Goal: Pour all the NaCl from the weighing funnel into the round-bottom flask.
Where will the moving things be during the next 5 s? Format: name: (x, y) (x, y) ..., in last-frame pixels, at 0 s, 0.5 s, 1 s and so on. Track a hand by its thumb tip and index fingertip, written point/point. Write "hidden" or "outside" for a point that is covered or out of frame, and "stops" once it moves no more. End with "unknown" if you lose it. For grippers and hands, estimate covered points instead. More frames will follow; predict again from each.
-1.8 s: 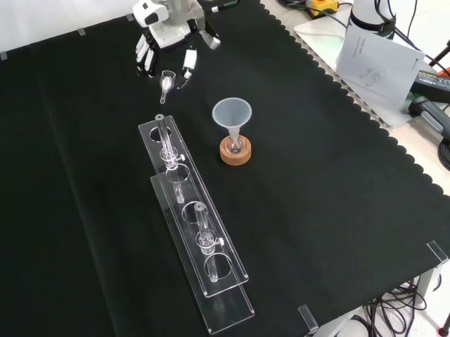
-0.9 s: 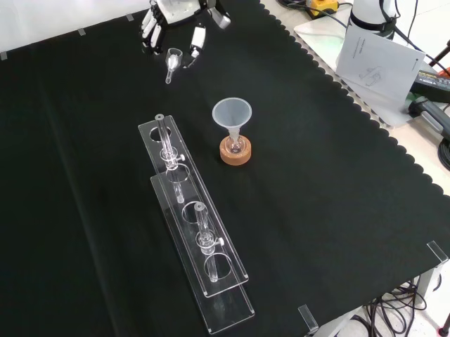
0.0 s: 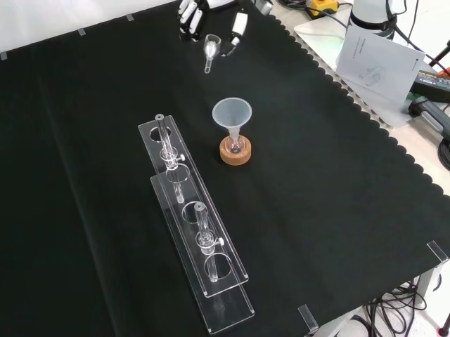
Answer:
glass weighing funnel: (211, 50) (229, 54) (233, 60) (237, 66) (235, 70) (232, 70) stops
five-fingered robot hand: (223, 55)/(195, 40) (241, 58)/(214, 46) (245, 63)/(218, 54) (248, 68)/(221, 62) (246, 73)/(219, 66) (244, 73)/(216, 67) stops

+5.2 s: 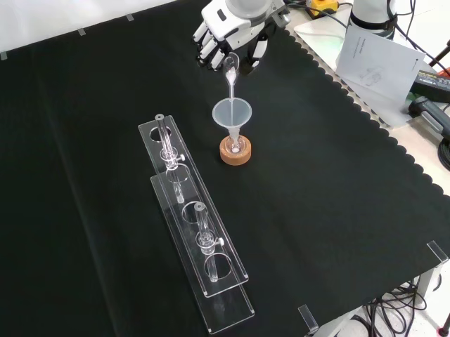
glass weighing funnel: (231, 72) (231, 72) (232, 72) (233, 73) (233, 73) (233, 73) (239, 74) (239, 64) (232, 63) (232, 73) (237, 78)
five-fingered robot hand: (245, 72)/(215, 69) (245, 72)/(215, 70) (245, 73)/(215, 71) (245, 73)/(214, 71) (245, 73)/(214, 72) (246, 72)/(214, 72) (251, 73)/(219, 73) (252, 63)/(220, 61) (246, 61)/(213, 59) (246, 70)/(213, 70) (250, 75)/(218, 76)

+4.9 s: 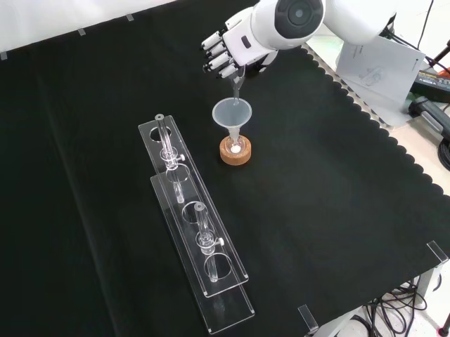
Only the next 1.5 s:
glass weighing funnel: (237, 79) (236, 78) (231, 70) (221, 60)
five-fingered robot hand: (250, 75)/(218, 77) (249, 75)/(217, 76) (245, 71)/(214, 68) (235, 62)/(205, 54)

